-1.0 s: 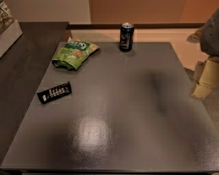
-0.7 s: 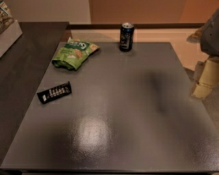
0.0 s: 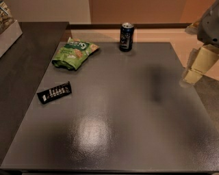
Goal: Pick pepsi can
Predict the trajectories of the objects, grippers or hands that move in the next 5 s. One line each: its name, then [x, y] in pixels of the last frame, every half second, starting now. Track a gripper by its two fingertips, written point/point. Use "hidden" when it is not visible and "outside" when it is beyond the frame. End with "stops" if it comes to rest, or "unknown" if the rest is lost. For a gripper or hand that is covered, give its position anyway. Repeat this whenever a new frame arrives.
dark blue Pepsi can: [127, 37] [127, 37] [127, 37] [127, 37] [127, 37] [127, 37] [127, 37] [127, 37] [127, 37] [127, 37] [130, 33]
robot gripper with yellow fingers: [184, 84]/[187, 31] [169, 74]/[177, 28] [157, 64]/[167, 26] [145, 55]/[157, 26] [134, 45]/[146, 26] [126, 41]/[138, 25] [123, 40]/[134, 26] [120, 40]/[130, 27] [119, 40]/[128, 29] [122, 36]/[126, 31] [125, 34]/[129, 29]

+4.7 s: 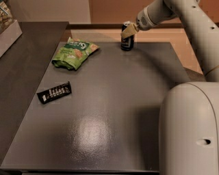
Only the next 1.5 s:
dark blue Pepsi can: [128, 36] [130, 32] [132, 28] [134, 23]
robot gripper with yellow fingers: [123, 36]/[127, 31] [126, 33]/[130, 27] [128, 29]/[132, 23] [130, 25]/[134, 18]

